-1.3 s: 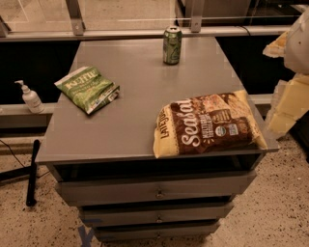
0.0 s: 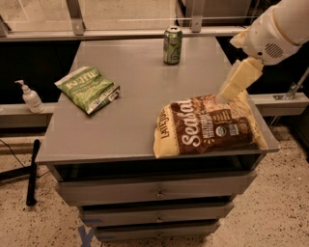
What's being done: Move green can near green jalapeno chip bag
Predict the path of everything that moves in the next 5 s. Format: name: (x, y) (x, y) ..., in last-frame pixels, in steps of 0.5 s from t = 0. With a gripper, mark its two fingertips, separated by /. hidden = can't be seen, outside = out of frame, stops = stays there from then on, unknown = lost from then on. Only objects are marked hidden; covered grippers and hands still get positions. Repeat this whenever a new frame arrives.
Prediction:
robot gripper: (220, 101)/(231, 42) (210, 93)/(224, 42) (199, 84)/(217, 42) (183, 74)/(207, 35) (165, 60)/(195, 27) (157, 53)/(185, 23) (154, 54)/(176, 27) (157, 53)/(172, 31) (163, 49)/(167, 40) (166, 48)/(170, 38) (163, 44)/(167, 35)

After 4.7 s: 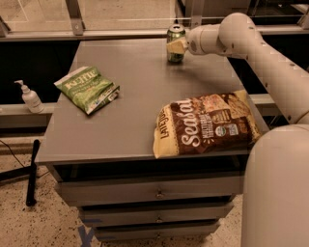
green soda can: (176, 43) (169, 39) (154, 36) (136, 39) (121, 45) (116, 55) (112, 62) (109, 65) stops
robot gripper: (167, 47)/(171, 38) (161, 43)/(165, 33) (145, 41)/(150, 30) (128, 45)/(133, 33) (113, 51)/(119, 38) (108, 61)/(114, 48) (104, 68)/(110, 55) (101, 70)/(107, 57) (100, 72)/(107, 58) (102, 77)/(112, 54) (105, 82)/(120, 50)

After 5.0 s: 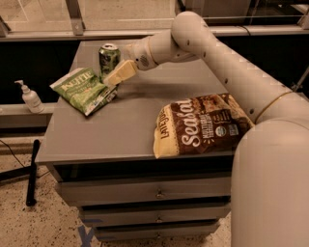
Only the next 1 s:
robot gripper: (105, 82)/(120, 50) (115, 82)/(136, 48) (132, 79)/(156, 47)

